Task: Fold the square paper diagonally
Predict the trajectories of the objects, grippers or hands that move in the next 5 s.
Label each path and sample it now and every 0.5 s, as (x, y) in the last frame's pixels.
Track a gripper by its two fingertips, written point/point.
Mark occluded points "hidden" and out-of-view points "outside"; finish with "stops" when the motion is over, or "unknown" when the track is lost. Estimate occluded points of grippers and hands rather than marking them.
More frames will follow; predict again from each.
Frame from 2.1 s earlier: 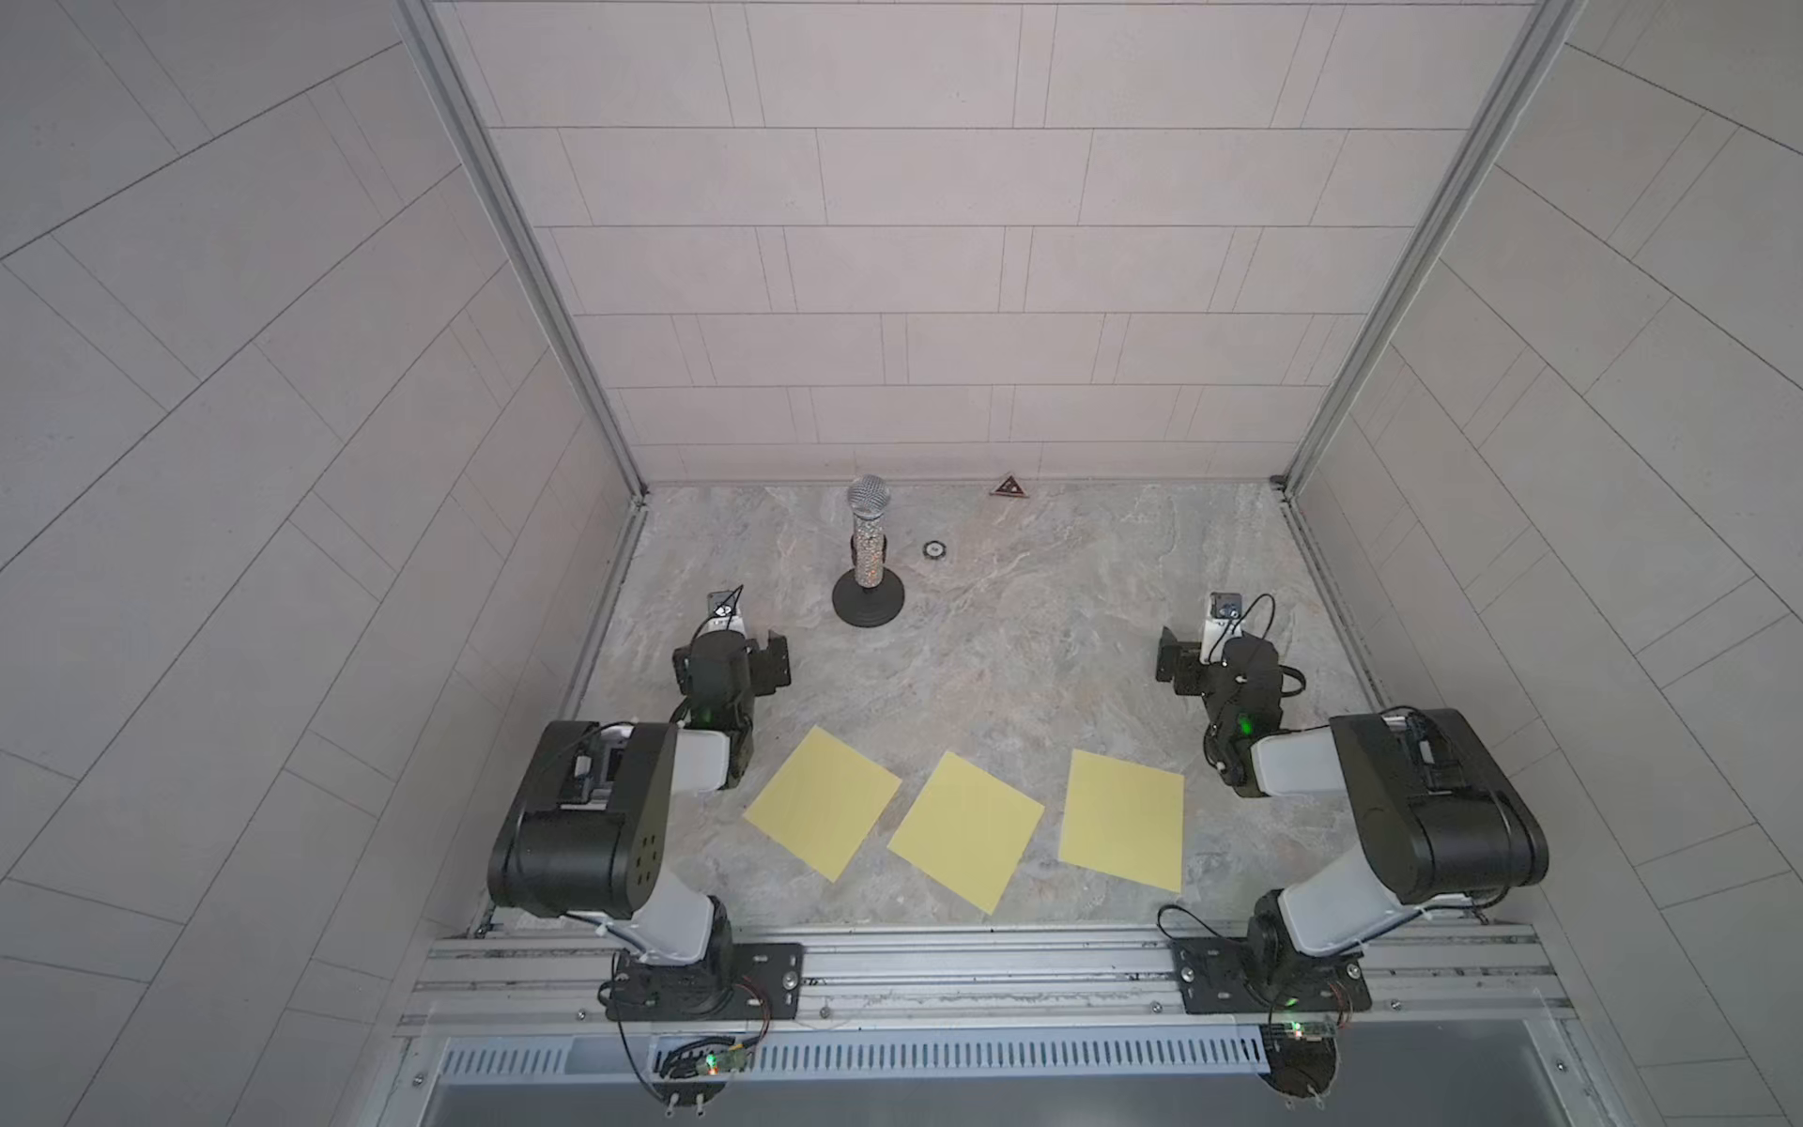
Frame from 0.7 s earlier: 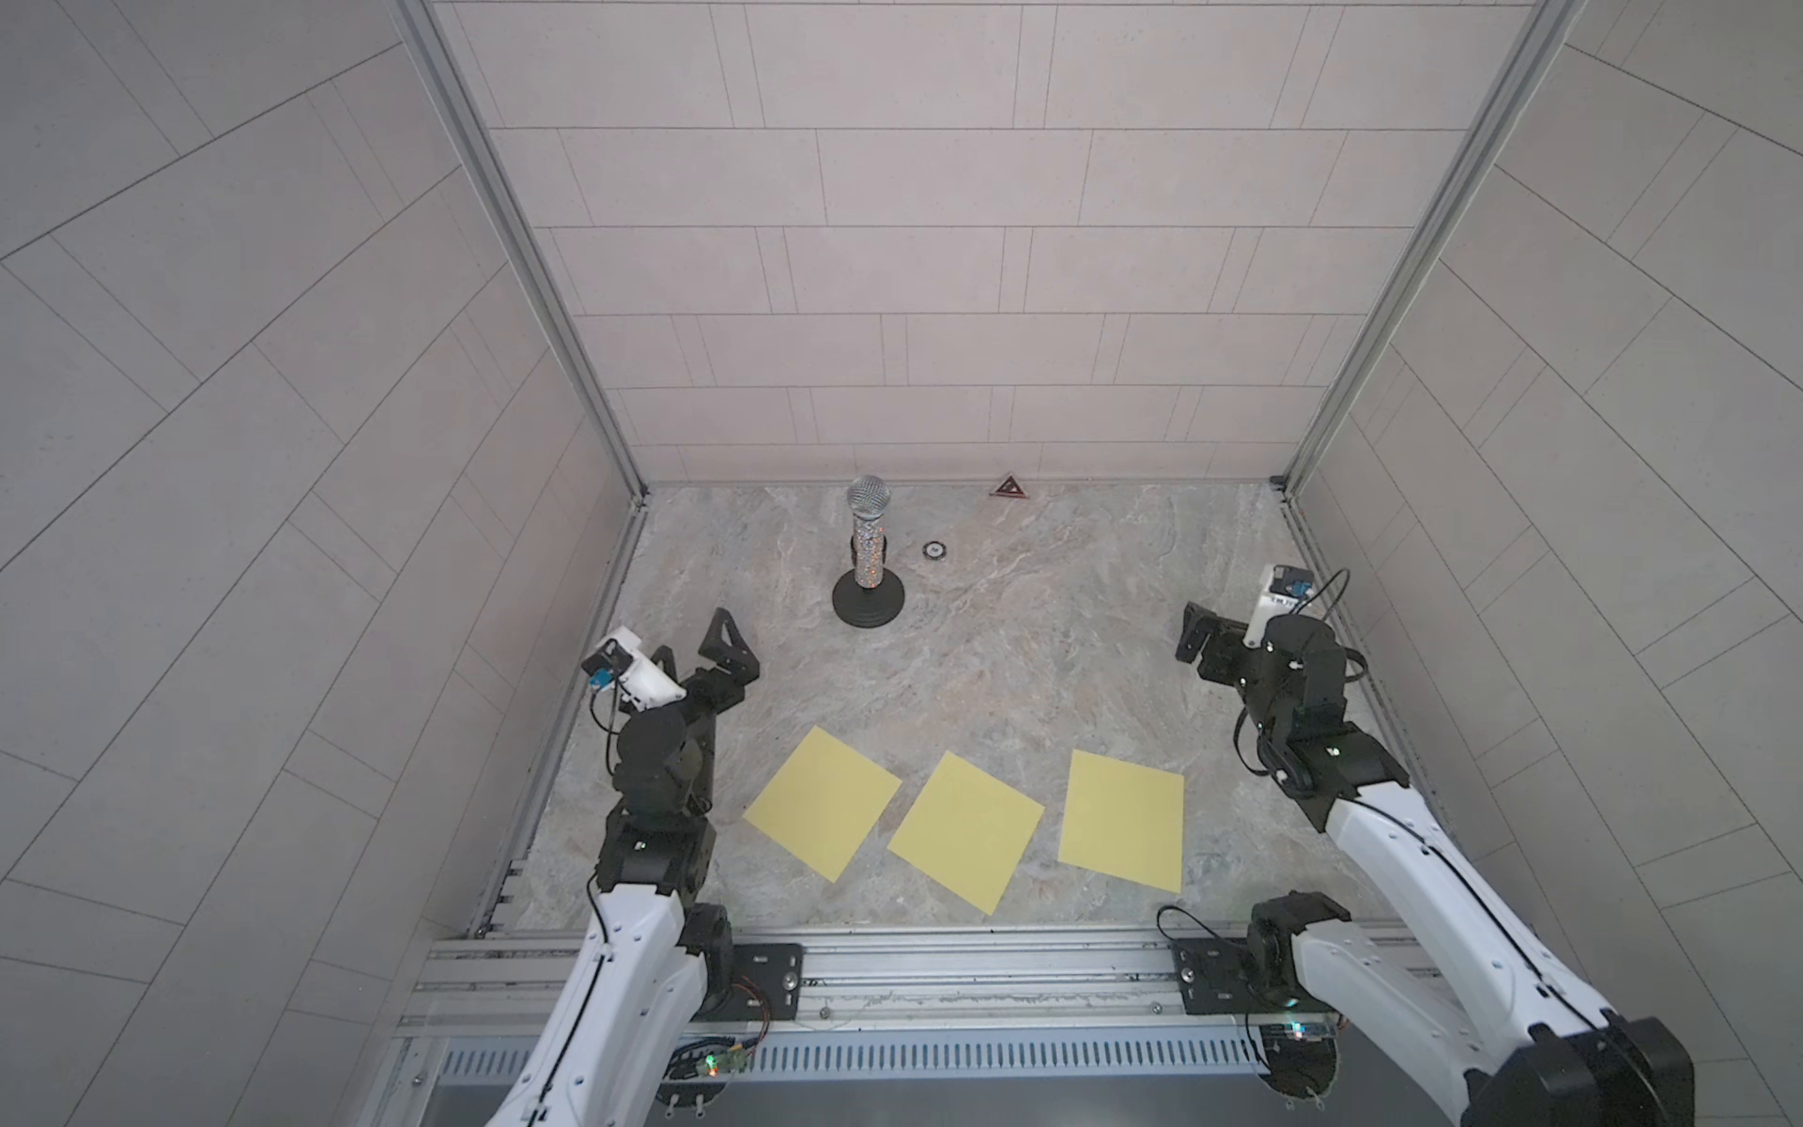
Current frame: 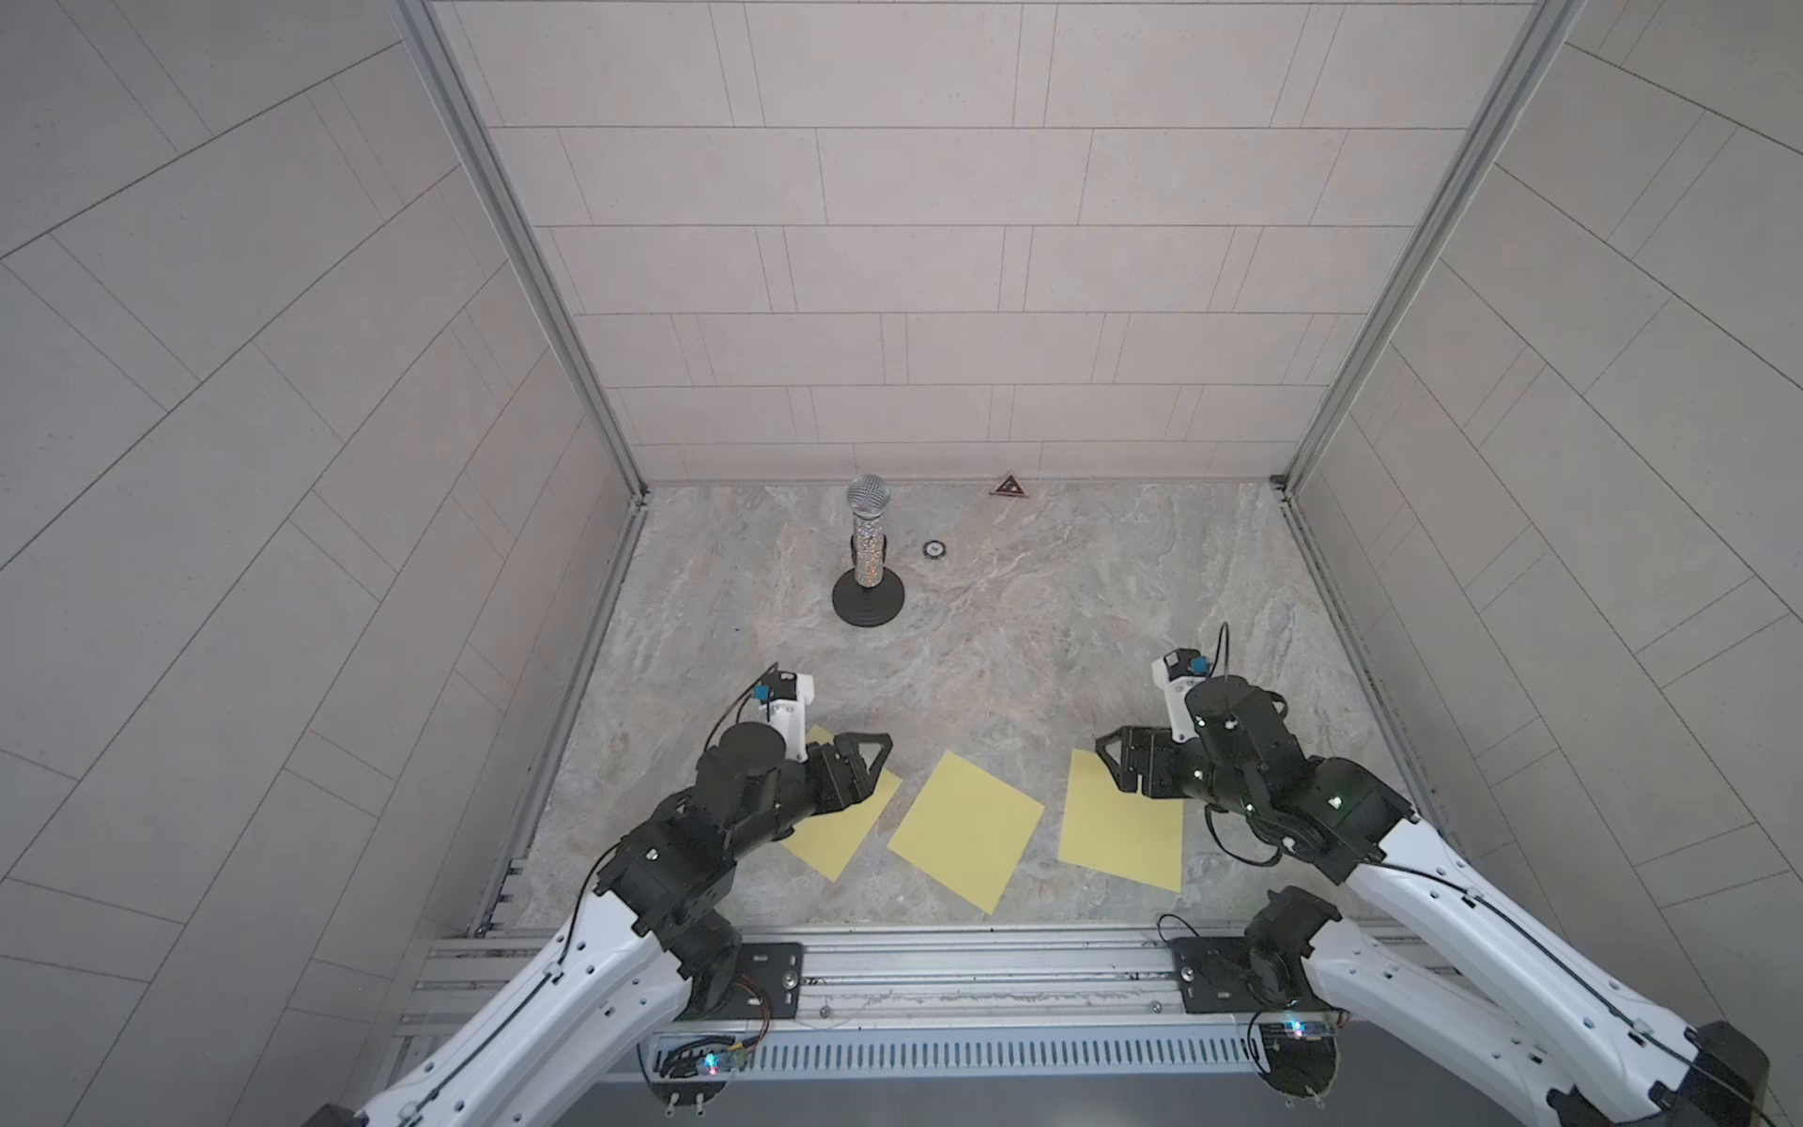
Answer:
left gripper: (854, 744)/(893, 738) (900, 836)/(922, 816) (919, 852)/(937, 823) (927, 854)/(942, 823) (927, 857)/(939, 829) stops
right gripper: (1096, 744)/(1132, 741) (1067, 805)/(1088, 826) (1040, 820)/(1056, 849) (1031, 812)/(1043, 843) (1026, 805)/(1037, 835) (1021, 801)/(1030, 829) (1007, 800)/(1014, 823) (985, 800)/(990, 815) (968, 792)/(974, 803) (957, 784)/(963, 793) (952, 778)/(955, 786)

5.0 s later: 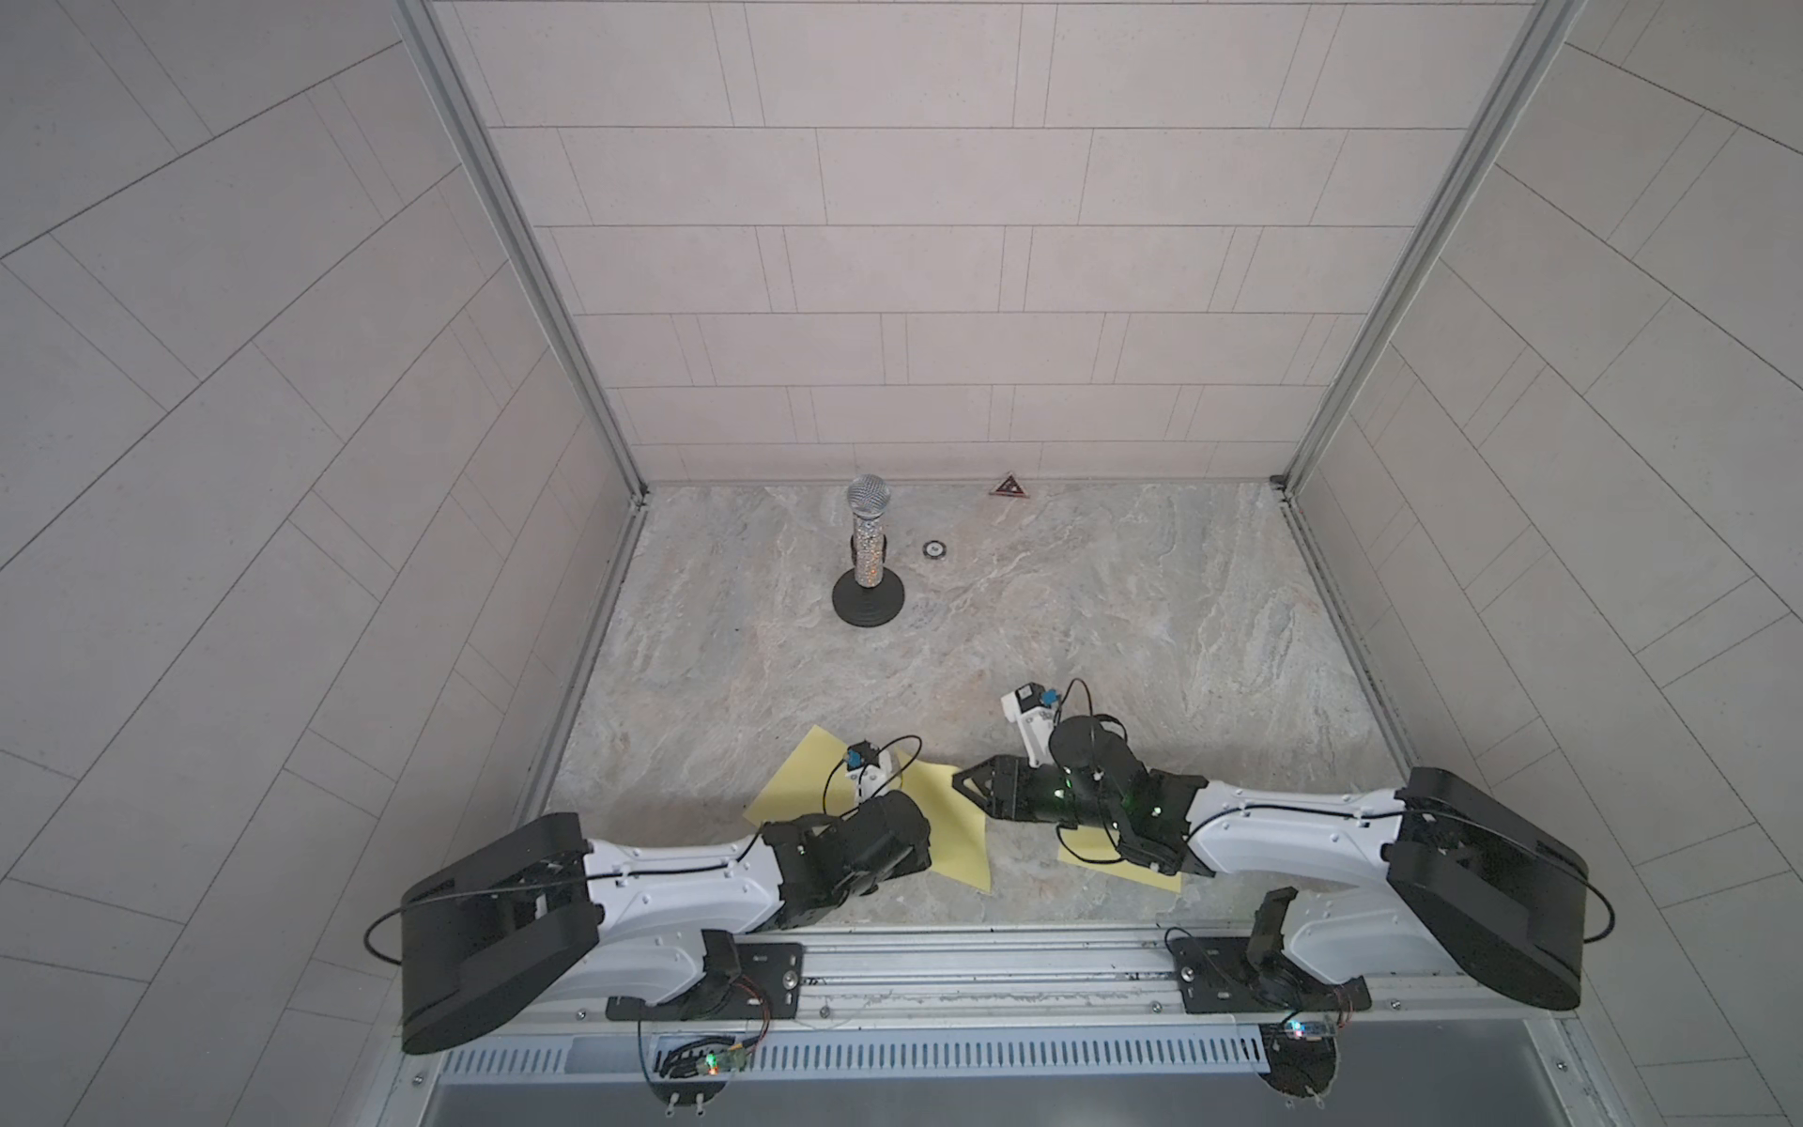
yellow square paper: (935, 820) (941, 816) (944, 814) (946, 812) (949, 811) (978, 780) (1009, 790) (1021, 804) stops
left gripper: (918, 857)/(927, 834) (918, 857)/(927, 834) (918, 857)/(927, 834) (918, 857)/(927, 834) (918, 857)/(927, 834) (916, 864)/(924, 824) (927, 838)/(938, 807) (940, 818)/(949, 799) (949, 806)/(955, 789) stops
right gripper: (952, 778)/(955, 786) (954, 785)/(957, 793) (960, 784)/(963, 793) (972, 772)/(977, 783) (986, 771)/(992, 783) (1015, 751)/(1021, 762) (1054, 765)/(1056, 787) (1073, 780)/(1073, 809) stops

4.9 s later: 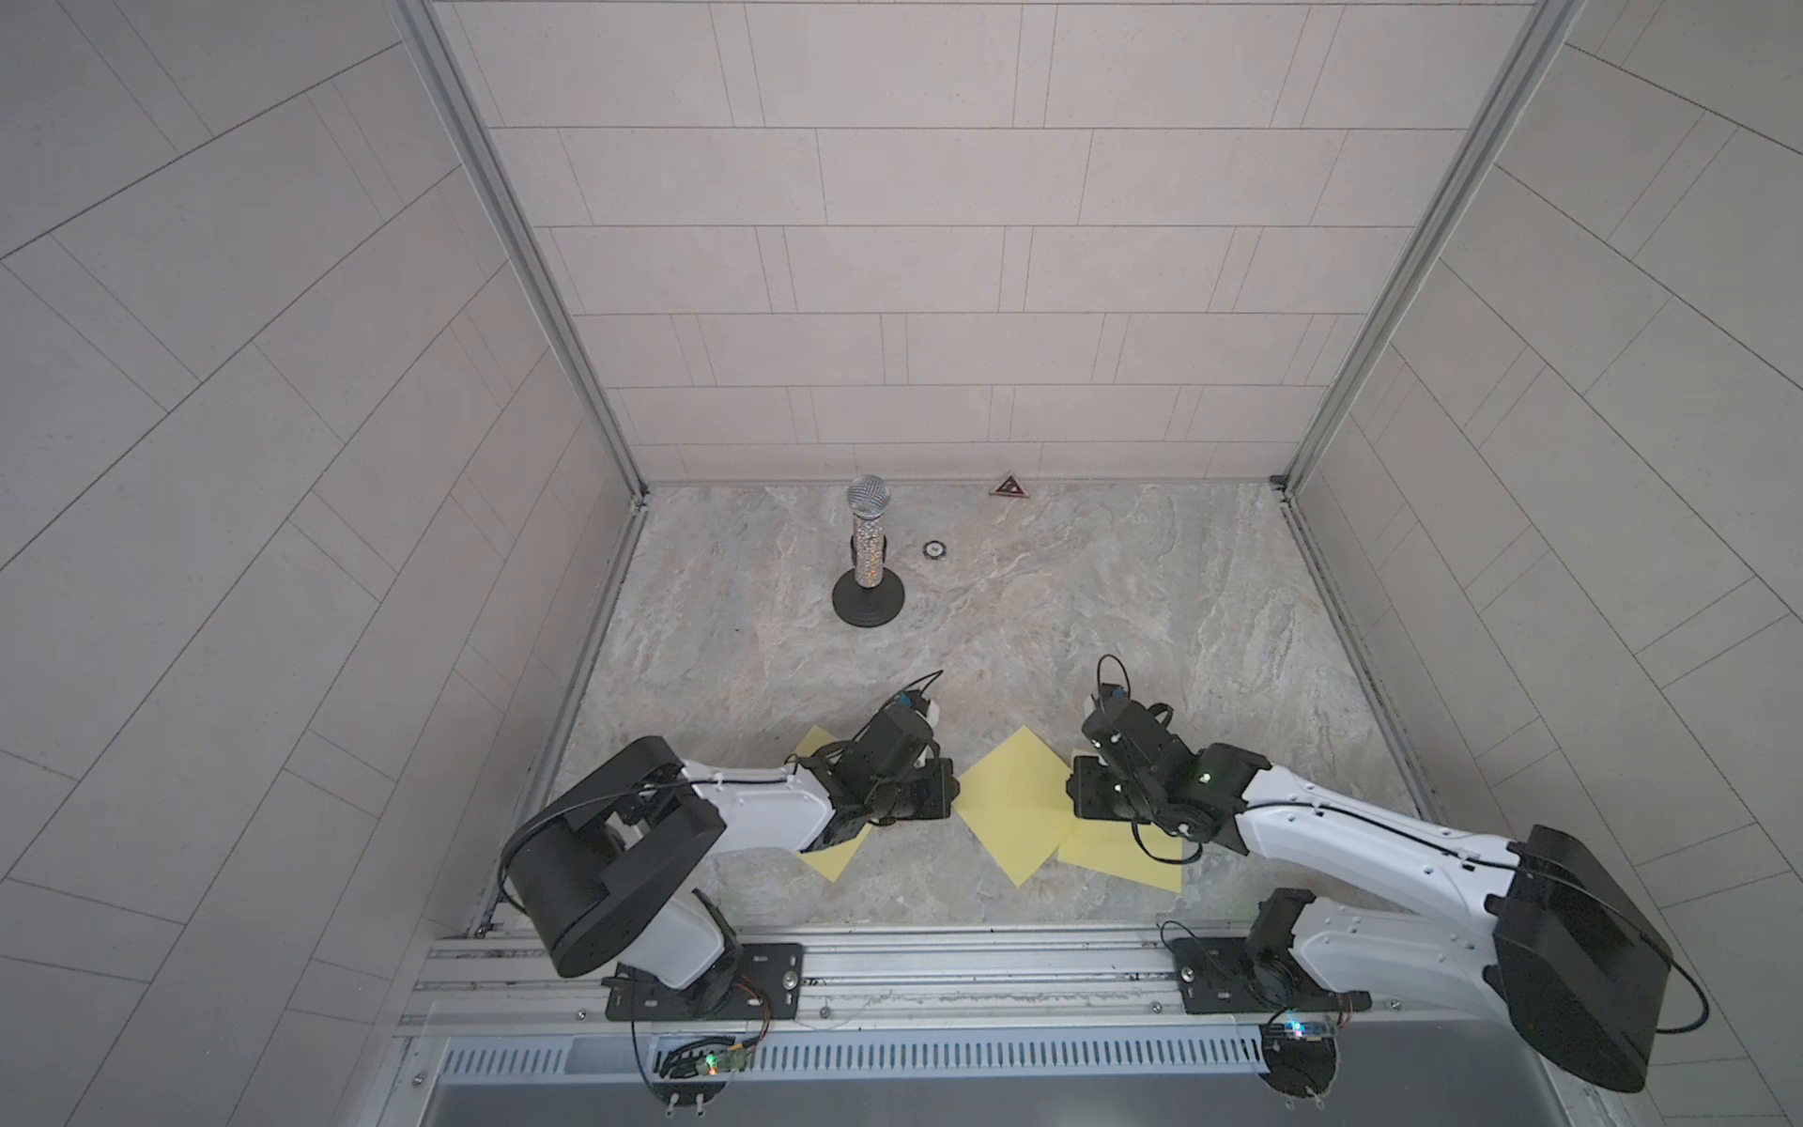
yellow square paper: (1023, 806) (1023, 806) (1020, 807) (1018, 808) (1017, 811) (1017, 809) (1006, 803) (995, 801) (985, 798) stops
right gripper: (1068, 780)/(1073, 806) (1071, 780)/(1079, 806) (1073, 791)/(1081, 813) (1075, 802)/(1084, 820) (1073, 811)/(1082, 826) (1076, 806)/(1082, 817) (1034, 783)/(1040, 795) (985, 783)/(988, 793) (951, 781)/(954, 789) stops

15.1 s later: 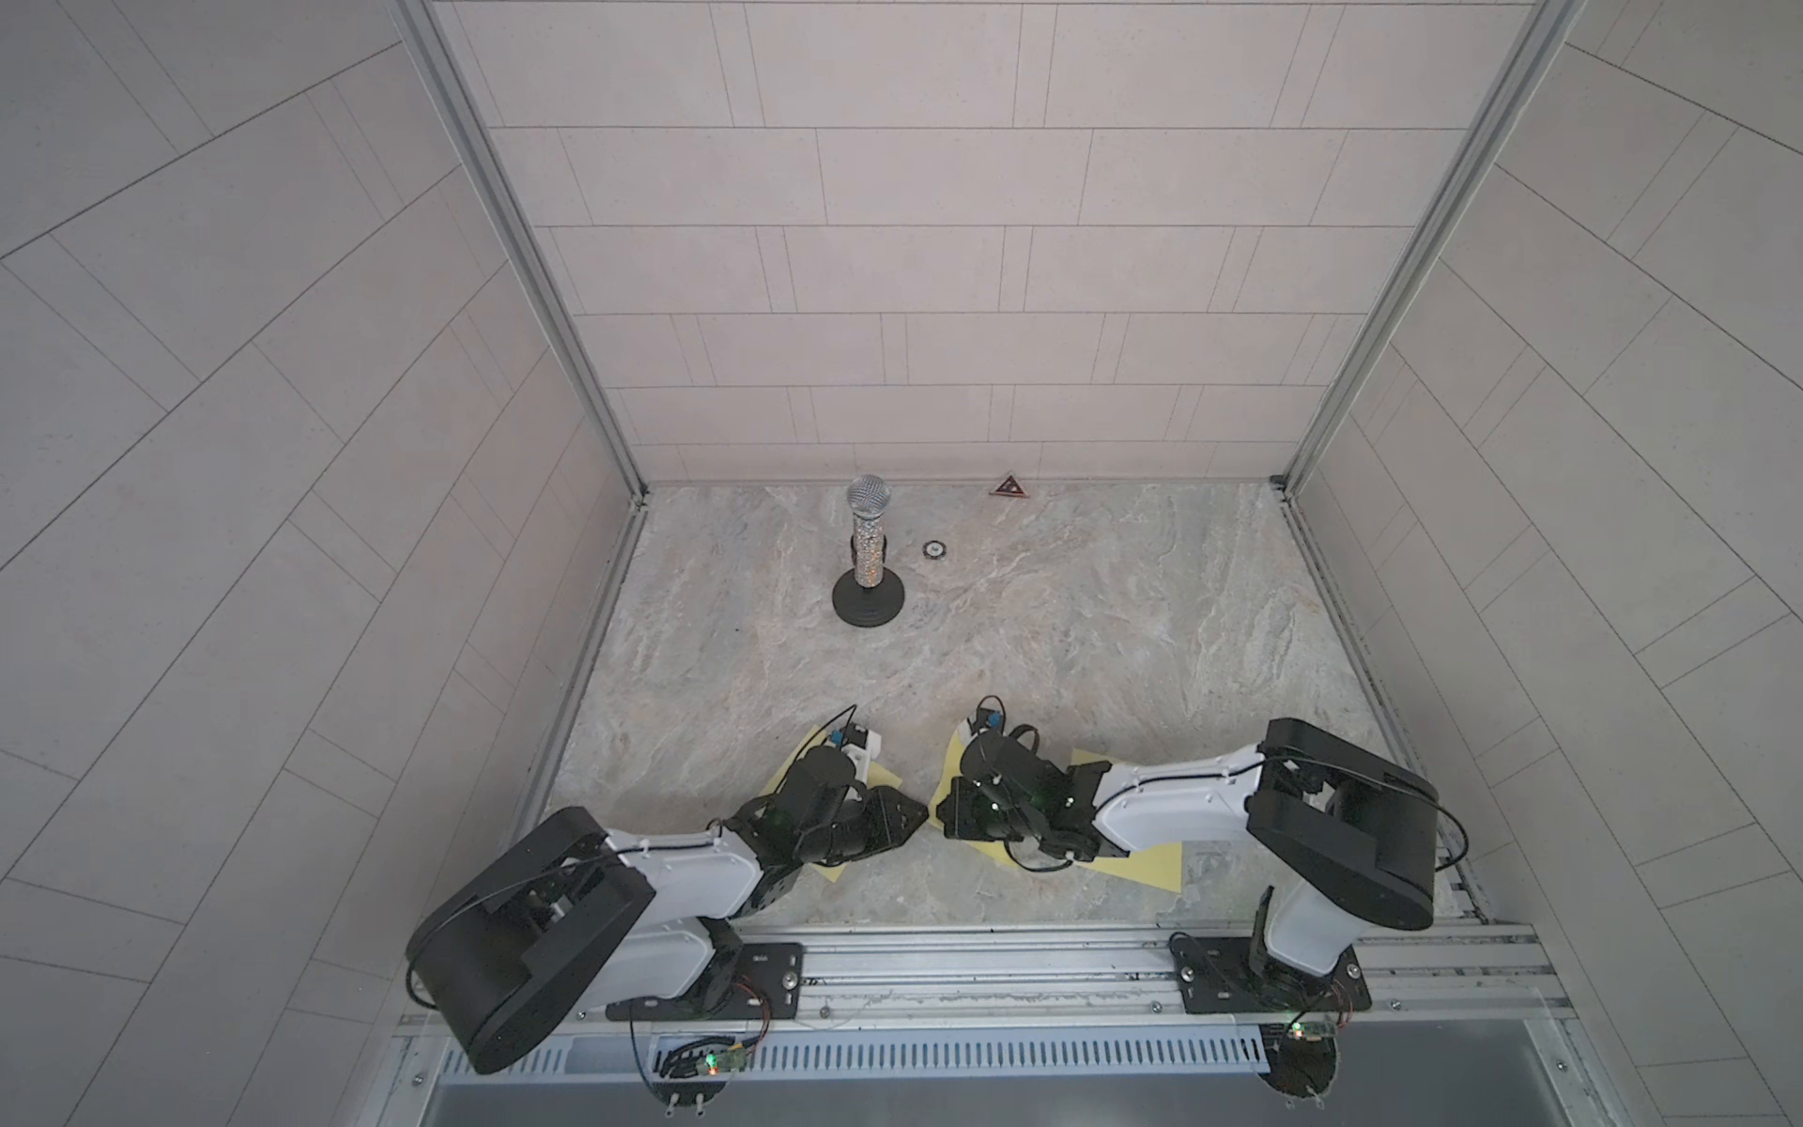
left gripper: (924, 817)/(930, 809) (924, 819)/(930, 811) (927, 817)/(932, 809) (929, 815)/(935, 806) (938, 807)/(943, 799) (941, 805)/(947, 796) (943, 801)/(948, 793) stops
right gripper: (935, 806)/(941, 820) (931, 806)/(936, 820) (930, 806)/(935, 820) (932, 806)/(938, 820) (947, 791)/(953, 805) (967, 778)/(973, 791) (978, 776)/(983, 787) (979, 771)/(983, 781) (980, 766)/(983, 775) stops

